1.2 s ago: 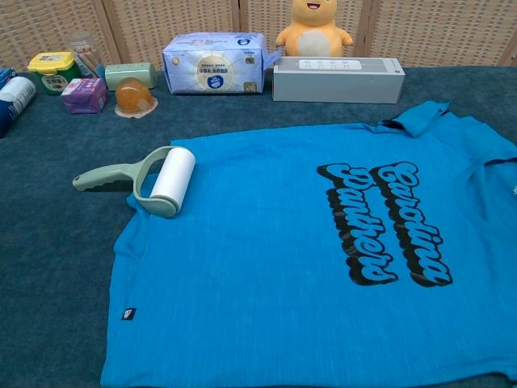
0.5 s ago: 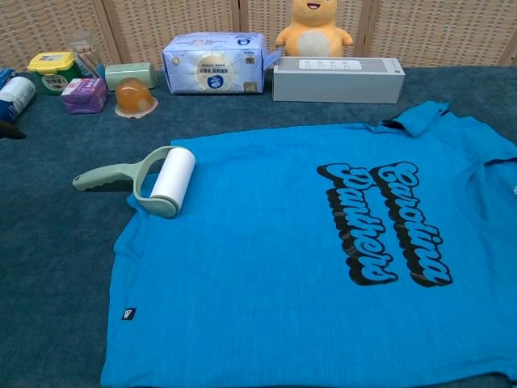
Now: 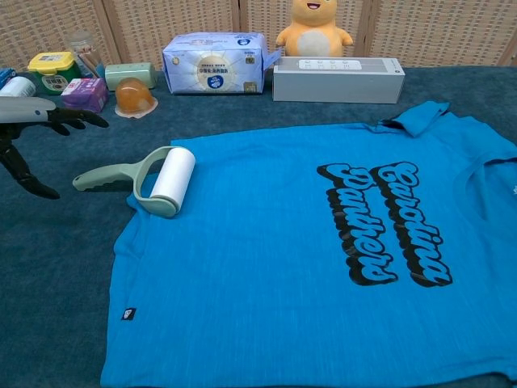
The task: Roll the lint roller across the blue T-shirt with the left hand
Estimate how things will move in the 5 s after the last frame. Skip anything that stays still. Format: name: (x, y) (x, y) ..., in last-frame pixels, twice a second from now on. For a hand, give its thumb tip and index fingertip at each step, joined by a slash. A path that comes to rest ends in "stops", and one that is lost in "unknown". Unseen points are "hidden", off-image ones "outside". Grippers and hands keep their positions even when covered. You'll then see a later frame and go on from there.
green lint roller: (147, 179) (147, 179) (146, 180) (142, 180) (138, 177) (144, 173) (145, 172) (141, 176) (145, 163) (152, 145) (184, 150)
left robot hand: (59, 197)/(108, 125) (85, 207)/(137, 144) (97, 211)/(139, 159) (106, 209)/(133, 164) (118, 198)/(132, 159) (125, 179)/(134, 153) (124, 172)/(132, 154) (119, 180)/(128, 162) (123, 168)/(132, 149) (129, 150)/(139, 131) (158, 150)/(170, 133)

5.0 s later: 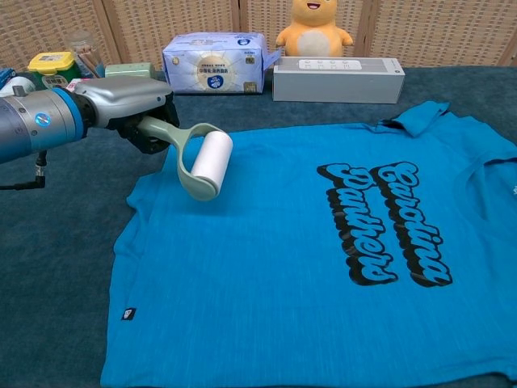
green lint roller: (184, 150) (186, 167) (203, 171) (234, 174) (268, 177) (293, 180) (270, 177) (236, 173) (193, 168) (177, 170) (166, 180)
left robot hand: (158, 150)/(170, 133) (162, 167)/(173, 150) (180, 171)/(191, 154) (210, 173)/(221, 156) (242, 177)/(253, 160) (265, 180)/(278, 162) (244, 178)/(255, 160) (211, 175)/(222, 158) (169, 171)/(180, 154) (152, 169)/(163, 152) (134, 187)/(180, 115)

